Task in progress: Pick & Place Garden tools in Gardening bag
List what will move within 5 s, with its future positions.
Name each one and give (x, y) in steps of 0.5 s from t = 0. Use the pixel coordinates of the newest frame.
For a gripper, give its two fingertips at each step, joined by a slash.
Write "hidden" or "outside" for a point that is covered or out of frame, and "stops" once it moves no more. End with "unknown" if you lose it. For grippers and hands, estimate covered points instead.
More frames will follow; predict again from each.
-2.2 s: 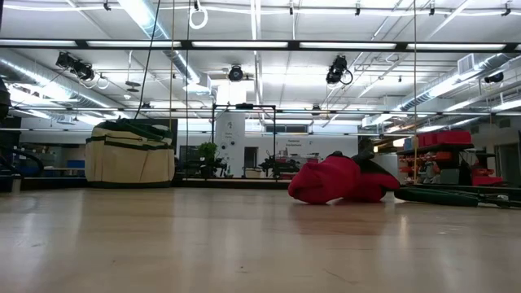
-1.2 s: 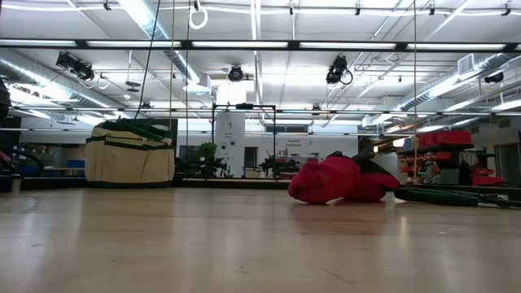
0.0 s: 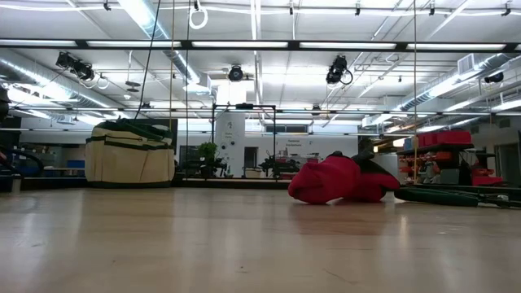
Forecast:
small wooden-handled trowel: hidden hidden (233, 2) (227, 27) (210, 48) (179, 60) (154, 67) (143, 70) (139, 89) (141, 98) (145, 108)
robot's left gripper: outside outside outside (244, 4)/outside (219, 30)/(221, 26) (186, 35)/(189, 32) (160, 44)/(164, 42) (151, 44)/(155, 43) (146, 68)/(151, 67) (145, 80)/(149, 80) (155, 85)/(160, 85)

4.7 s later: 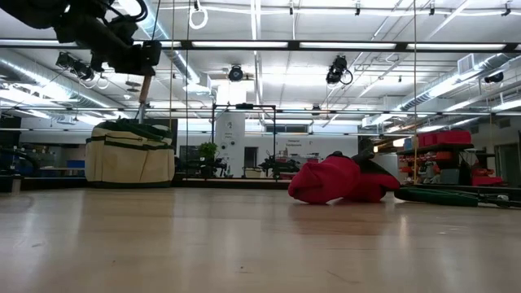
small wooden-handled trowel: (143, 98) (147, 116) (144, 125) (143, 125) hidden hidden hidden hidden hidden hidden hidden
robot's left gripper: (149, 75)/(154, 74) (155, 93)/(160, 94) (154, 105)/(159, 106) (155, 106)/(159, 107) (152, 112)/(158, 113) (157, 103)/(168, 105) (178, 75)/(188, 74) (198, 63)/(206, 57) (211, 48)/(217, 39) (221, 22)/(224, 8) (224, 9)/outside

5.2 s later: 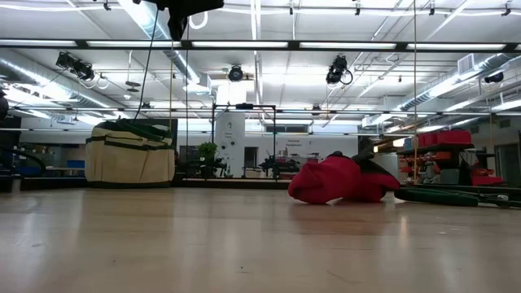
robot's left gripper: (224, 5)/outside outside outside outside stops
robot's right gripper: outside outside outside outside (350, 0)/(350, 0) (376, 34)/(376, 34) (397, 50)/(397, 50) (423, 97)/(423, 97) (421, 137)/(421, 137) (407, 125)/(407, 125) (393, 105)/(393, 105)

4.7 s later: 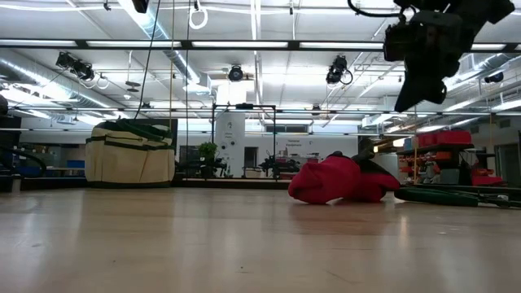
robot's right gripper: (397, 110)/(397, 110) (388, 110)/(388, 110) (414, 137)/(414, 137) (426, 160)/(426, 160) (424, 163)/(426, 163) (422, 163)/(428, 163) (427, 183)/(437, 181) (422, 183)/(430, 181) (423, 183)/(429, 181) (416, 182)/(422, 179) (425, 203)/(429, 197)

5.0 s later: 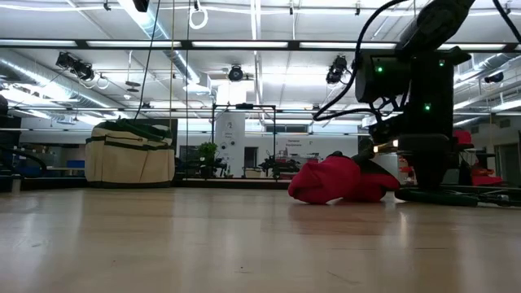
green pruning shears: (461, 198) (461, 198) (461, 198) (463, 196) (460, 190) (462, 182) (454, 167) (429, 133) (382, 100) (341, 63) (318, 20)
robot's right gripper: (425, 203)/(429, 197) (428, 203)/(431, 200) (429, 203)/(430, 202) (430, 203)/(430, 202) (422, 194)/(423, 193) (424, 184)/(425, 183) (414, 168)/(416, 167) (391, 128)/(391, 129) (362, 100)/(362, 102) (317, 46)/(317, 50) (306, 9)/(307, 13)

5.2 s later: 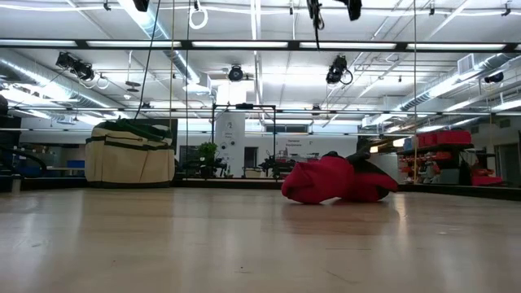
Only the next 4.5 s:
green pruning shears: (314, 2) (313, 1) (296, 2) (288, 2) (284, 4) (277, 8) (271, 10) (266, 12) (261, 15) (259, 20)
robot's left gripper: outside outside outside outside outside outside outside (259, 8)/outside outside (265, 1)/outside
robot's right gripper: outside outside outside outside outside outside outside outside outside/(260, 0) (253, 5)/(254, 8)

